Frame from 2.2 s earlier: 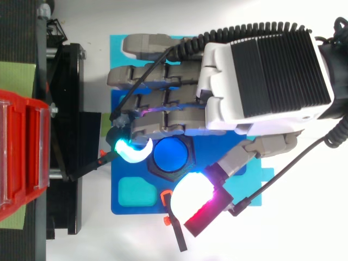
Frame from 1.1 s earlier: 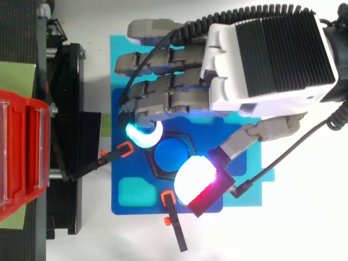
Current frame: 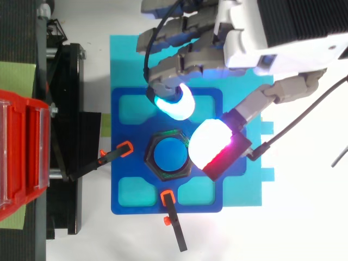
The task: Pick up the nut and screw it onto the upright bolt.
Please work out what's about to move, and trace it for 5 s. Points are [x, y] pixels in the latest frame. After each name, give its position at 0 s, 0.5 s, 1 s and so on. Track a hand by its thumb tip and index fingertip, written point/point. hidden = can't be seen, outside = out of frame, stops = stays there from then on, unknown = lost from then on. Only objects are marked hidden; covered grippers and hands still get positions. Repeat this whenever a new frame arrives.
five-fingered robot hand: [205, 151]/[176, 109] [213, 151]/[154, 95] [194, 183]/[137, 121] [191, 208]/[133, 143] [193, 204]/[138, 142] [194, 192]/[144, 134] [198, 171]/[152, 118] [201, 165]/[145, 108] [198, 176]/[136, 116] [195, 195]/[132, 133] [195, 201]/[132, 139]

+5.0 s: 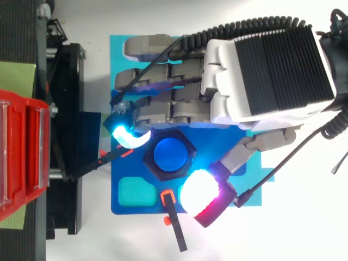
five-fingered robot hand: [195, 201]/[132, 139] [196, 200]/[135, 140] [198, 190]/[142, 135] [201, 169]/[155, 120] [203, 156]/[166, 104] [201, 166]/[138, 105] [195, 193]/[127, 131] [192, 203]/[123, 144] [191, 201]/[127, 143] [191, 199]/[132, 143] [191, 197]/[138, 143]

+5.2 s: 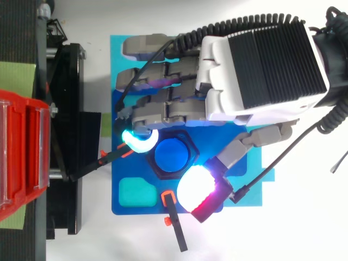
five-fingered robot hand: [191, 196]/[140, 142] [194, 183]/[149, 127] [200, 167]/[162, 115] [198, 178]/[149, 126] [196, 189]/[136, 136] [194, 200]/[123, 147] [197, 191]/[135, 140] [200, 183]/[146, 133] [202, 173]/[180, 129] [207, 169]/[180, 121] [205, 175]/[136, 117]

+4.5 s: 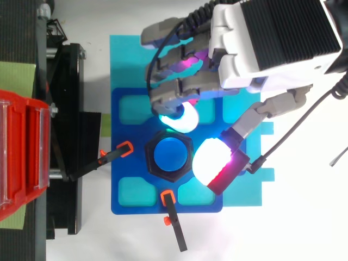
five-fingered robot hand: [207, 169]/[180, 121] [205, 175]/[136, 117] [195, 204]/[117, 139] [188, 220]/[114, 157] [187, 226]/[112, 165] [188, 226]/[114, 165] [189, 225]/[118, 164] [190, 212]/[128, 153] [192, 200]/[135, 144] [193, 190]/[142, 135] [195, 181]/[147, 127]

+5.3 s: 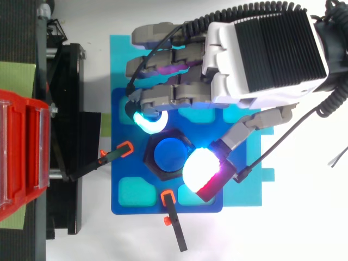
five-fingered robot hand: [196, 177]/[151, 123] [199, 167]/[158, 114] [196, 168]/[141, 107] [189, 194]/[131, 129] [182, 222]/[124, 153] [182, 224]/[126, 158] [181, 221]/[128, 156] [182, 212]/[133, 148] [186, 193]/[141, 132] [191, 175]/[149, 117] [191, 173]/[143, 111]

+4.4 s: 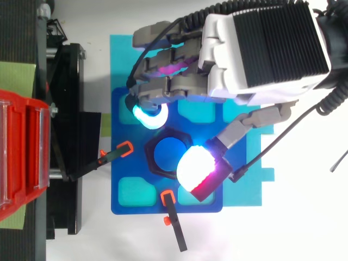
five-fingered robot hand: [191, 176]/[151, 119] [191, 173]/[145, 112] [190, 174]/[135, 108] [177, 231]/[103, 156] [175, 243]/[105, 171] [178, 238]/[111, 169] [182, 234]/[116, 167] [184, 224]/[124, 160] [187, 215]/[131, 152] [189, 200]/[138, 140] [194, 185]/[148, 127]

